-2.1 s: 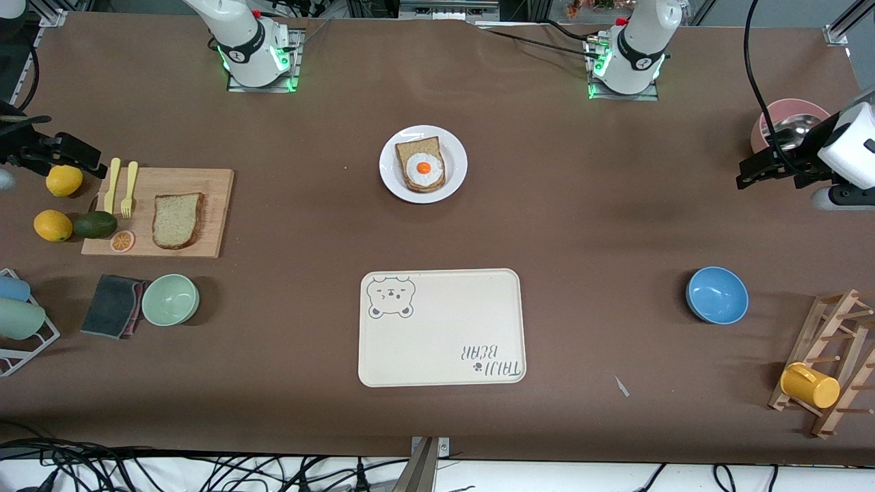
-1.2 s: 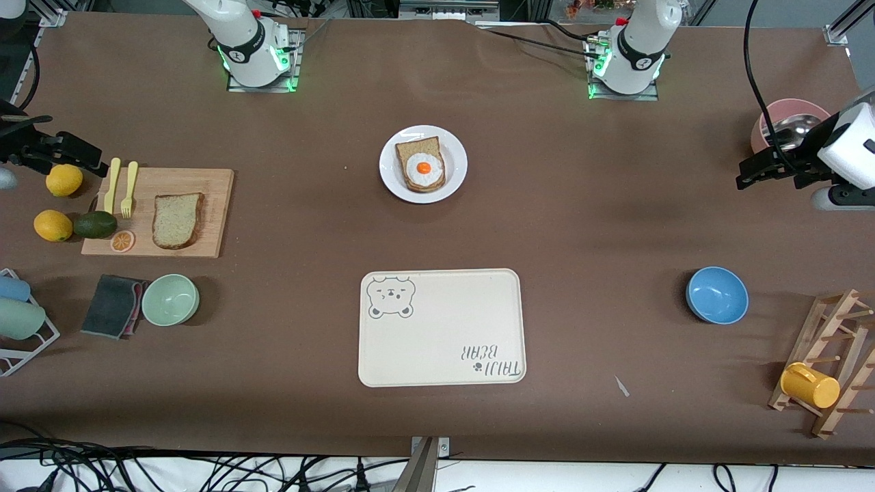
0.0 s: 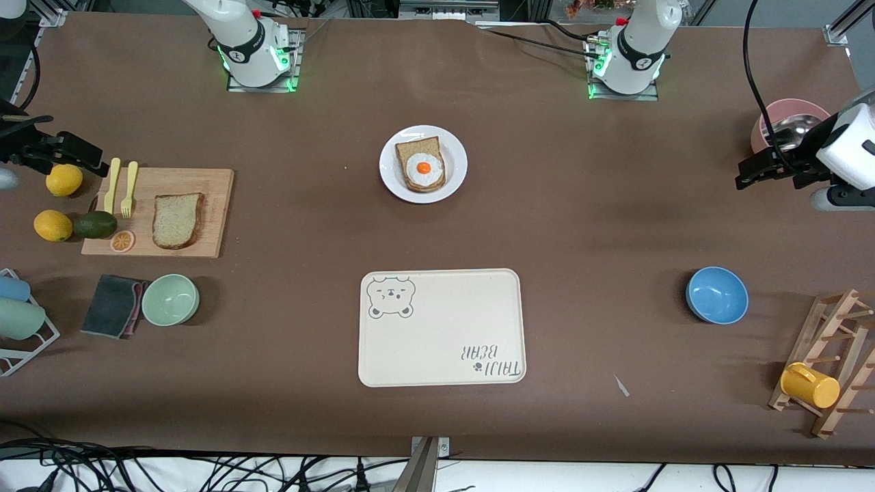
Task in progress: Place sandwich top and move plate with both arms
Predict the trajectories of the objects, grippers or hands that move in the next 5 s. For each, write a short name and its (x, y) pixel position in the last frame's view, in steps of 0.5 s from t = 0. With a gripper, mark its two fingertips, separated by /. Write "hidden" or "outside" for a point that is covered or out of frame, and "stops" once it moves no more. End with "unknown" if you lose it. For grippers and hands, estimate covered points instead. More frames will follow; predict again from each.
robot's right gripper: (52, 169)/(104, 172) (53, 170)/(105, 172) (83, 176)/(135, 178) (143, 210)/(185, 209) (165, 228)/(196, 227) (175, 229)/(196, 228) (180, 228)/(193, 228) (186, 228)/(190, 228) (184, 229)/(187, 229) (171, 230)/(174, 230) (213, 221)/(215, 222)

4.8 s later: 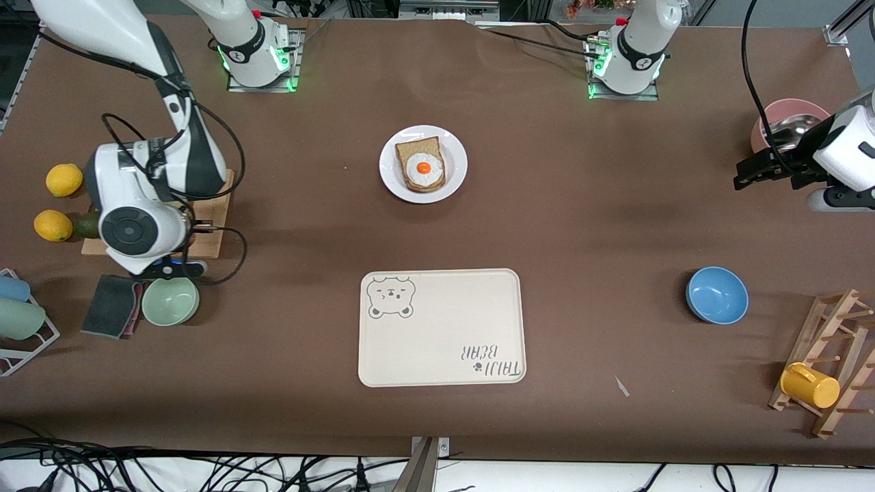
plain bread slice: hidden hidden (352, 150) (405, 156) (420, 159) stops
robot's left gripper: (737, 184)/(790, 184) (737, 184)/(790, 184) (738, 185)/(792, 184) (741, 185)/(794, 185) (743, 185)/(796, 185) (743, 186)/(795, 185) (716, 187)/(762, 189) (680, 188)/(717, 192) (642, 190)/(670, 197) (601, 188)/(623, 197) (565, 183)/(583, 193)
robot's right gripper: (183, 226)/(186, 226) (264, 212)/(267, 212) (352, 176)/(355, 176) (422, 158)/(425, 159) (435, 164)/(439, 164) (423, 164)/(453, 170) (345, 185)/(388, 190) (217, 219)/(264, 214) (138, 214)/(185, 210) (119, 205)/(169, 197) (104, 191)/(154, 185)

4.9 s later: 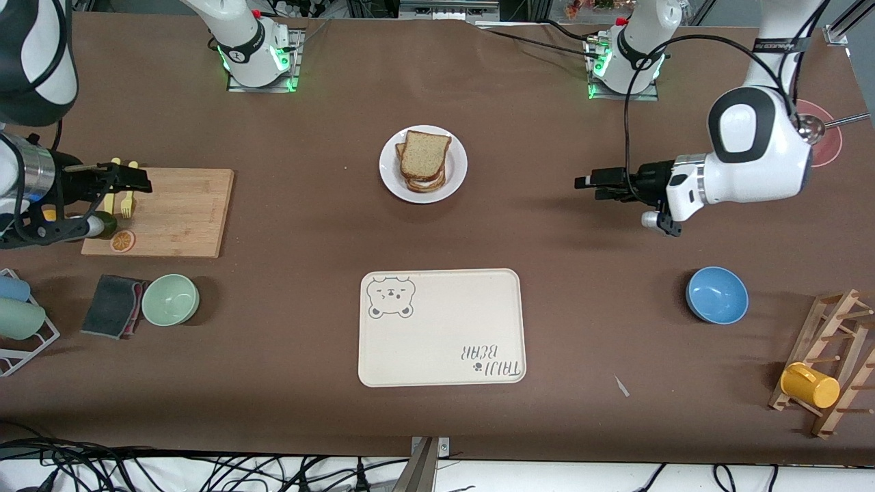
robot's left gripper: (574, 183)/(593, 194) (534, 179)/(552, 189) (497, 181)/(515, 191) (468, 175)/(486, 184) (455, 163)/(474, 172) (454, 165)/(469, 172) (454, 166)/(465, 171) (455, 167)/(463, 170) (453, 165)/(458, 167) stops
robot's right gripper: (98, 195)/(148, 187) (102, 182)/(152, 177) (59, 169)/(112, 166) (62, 169)/(117, 166) stops

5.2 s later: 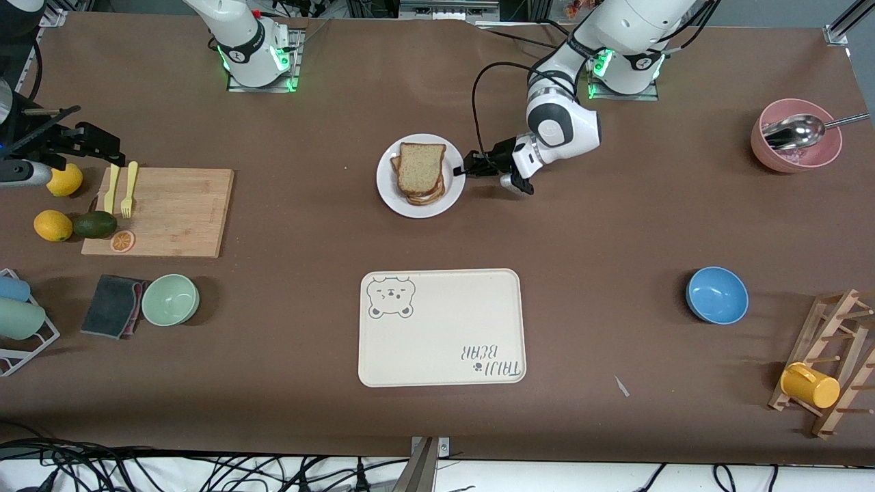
plain bread slice: (421, 168) (418, 192) (425, 232) (432, 268) (439, 303) (440, 320) stops
white round plate: (420, 175) (418, 200) (425, 241) (432, 276) (440, 311) (443, 328) stops
bread slice with fried egg: (418, 176) (416, 201) (421, 242) (428, 277) (436, 311) (439, 328) stops
robot's left gripper: (454, 174)/(455, 174) (453, 195)/(454, 196) (461, 232)/(461, 232) (476, 276)/(477, 276) (478, 306)/(479, 306) (474, 311)/(475, 311) (474, 311)/(475, 311) (478, 323)/(486, 322) (481, 323)/(494, 323) (493, 327)/(509, 325) (522, 315)/(544, 316)

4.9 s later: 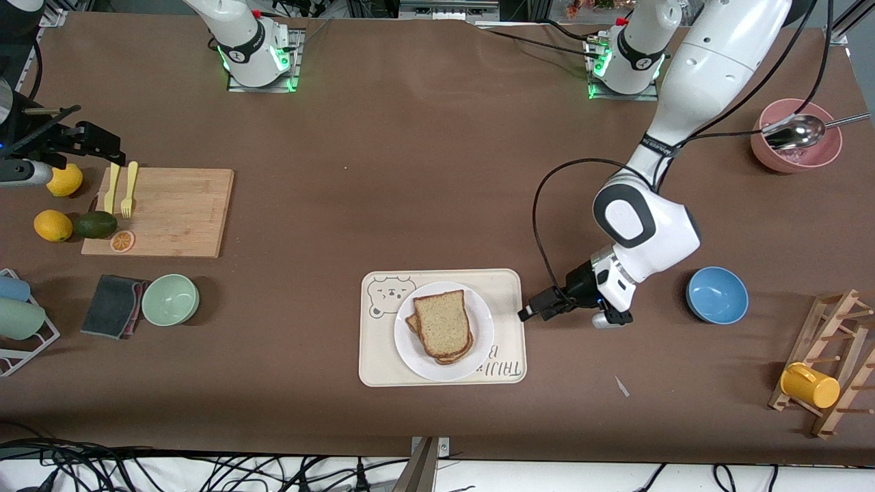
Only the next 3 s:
robot's left gripper: (519, 318)/(540, 318) (557, 302)/(582, 306) (609, 282)/(643, 288) (673, 257)/(717, 260) (727, 215)/(778, 217) (732, 187)/(785, 189) (732, 184)/(786, 186)

